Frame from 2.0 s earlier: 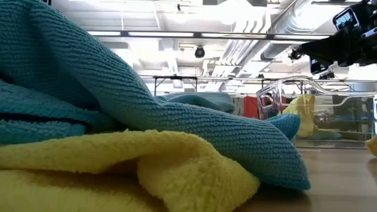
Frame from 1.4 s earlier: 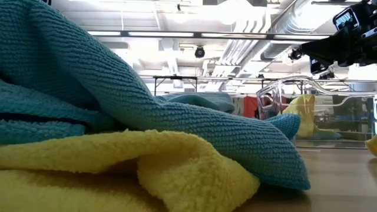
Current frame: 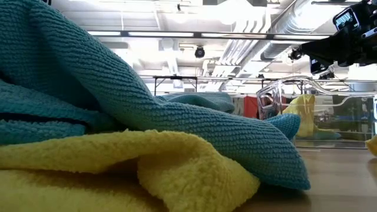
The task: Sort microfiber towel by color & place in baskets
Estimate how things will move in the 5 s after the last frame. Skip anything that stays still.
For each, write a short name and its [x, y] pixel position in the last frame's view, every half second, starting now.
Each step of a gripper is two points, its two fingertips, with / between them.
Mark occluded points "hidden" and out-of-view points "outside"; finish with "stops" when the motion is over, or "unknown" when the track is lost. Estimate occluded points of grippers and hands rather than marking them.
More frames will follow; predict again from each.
yellow microfiber towel: [303, 119] [303, 119] [303, 119] [303, 119] [303, 119] [303, 119] [303, 119] [303, 117] [302, 108] [301, 99] [293, 51]
robot's right gripper: [300, 50]/[300, 50] [300, 50]/[300, 50] [300, 50]/[300, 50] [300, 50]/[300, 50] [288, 34]/[288, 34] [278, 46]/[278, 46] [287, 71]/[296, 72] [287, 105]/[305, 103] [291, 121]/[302, 120] [297, 98]/[297, 98] [293, 31]/[293, 31]

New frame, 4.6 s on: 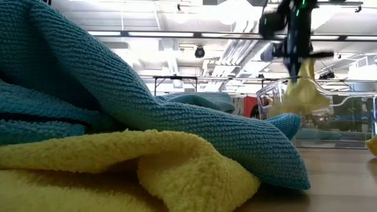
yellow microfiber towel: [300, 97] [292, 39] [336, 56] [340, 110] [343, 118] [344, 118] [344, 123] stops
robot's left gripper: [100, 51]/[100, 51] [100, 51]/[100, 51] [100, 51]/[100, 51] [100, 51]/[100, 51] [100, 51]/[100, 51] [100, 51]/[100, 51] [100, 51]/[100, 51] [100, 51]/[100, 51] [100, 51]/[100, 51] [101, 48]/[101, 48] [106, 23]/[106, 23]
robot's right gripper: [296, 84]/[296, 84] [297, 24]/[297, 24] [329, 45]/[329, 45] [329, 99]/[329, 99] [327, 116]/[339, 119] [313, 66]/[330, 70] [328, 111]/[337, 111] [335, 138]/[341, 138] [302, 68]/[307, 70] [302, 42]/[306, 44] [310, 43]/[310, 43]

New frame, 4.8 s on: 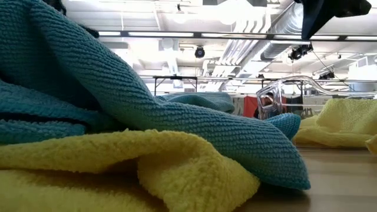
blue microfiber towel: [193, 111] [193, 111] [193, 111] [193, 111] [189, 107] [155, 69] hidden hidden hidden hidden hidden
robot's left gripper: [100, 33]/[100, 33] [132, 20]/[132, 20] [179, 26]/[179, 26] [178, 80]/[183, 78] [170, 111]/[171, 111] [141, 38]/[141, 38] outside outside outside outside outside
robot's right gripper: [305, 40]/[306, 41] [312, 61]/[312, 61] [325, 61]/[325, 61] [329, 56]/[329, 56] [329, 56]/[329, 56] [326, 55]/[326, 55] [314, 51]/[314, 51] [308, 51]/[308, 51] [306, 57]/[306, 57] stops

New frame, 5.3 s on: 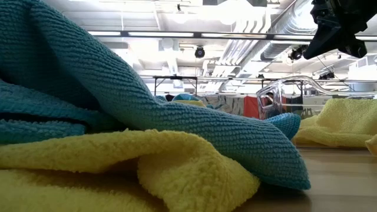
yellow microfiber towel: [188, 115] [188, 115] [188, 115] [188, 115] [188, 115] [188, 115] [188, 115] [188, 114] [192, 99] [217, 45] [273, 49]
robot's left gripper: outside outside outside outside outside [3, 8]/outside [27, 5]/outside [27, 4]/outside [32, 4]/outside [38, 3]/outside [40, 2]/outside
robot's right gripper: [305, 58]/[305, 58] [305, 58]/[305, 58] [305, 58]/[305, 58] [303, 57]/[303, 57] [265, 29]/[265, 29] [203, 24]/[203, 24] [184, 76]/[186, 77] [179, 115]/[188, 115] [185, 92]/[186, 92] [230, 22]/[230, 22] [287, 29]/[287, 29]

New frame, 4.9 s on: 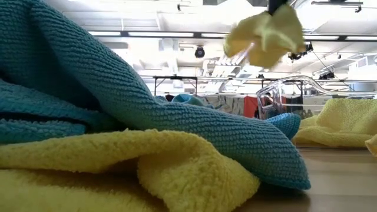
yellow microfiber towel: [266, 38] [302, 92] [307, 118] [306, 122] stops
blue microfiber towel: [187, 112] [187, 112] [187, 112] [187, 112] [187, 112] [187, 112] [187, 112] [187, 112] [185, 111] [181, 108] [158, 60]
robot's left gripper: [40, 2]/outside [40, 2]/outside [40, 2]/outside [40, 2]/outside [74, 1]/outside [150, 19]/[151, 14] [197, 40]/[199, 38] [191, 81]/[195, 80] [186, 106]/[188, 106] [171, 100]/[171, 100] [155, 14]/[155, 14]
robot's right gripper: [273, 21]/[273, 21] [303, 69]/[303, 69] [292, 114]/[292, 114] [287, 126]/[295, 128] [283, 84]/[293, 91] [324, 52]/[330, 61] [324, 45]/[328, 54] [315, 47]/[322, 54] [308, 46]/[317, 53] stops

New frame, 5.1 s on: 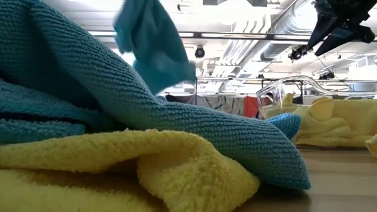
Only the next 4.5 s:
blue microfiber towel: [152, 48] [97, 22] [44, 15] hidden hidden hidden hidden hidden hidden hidden

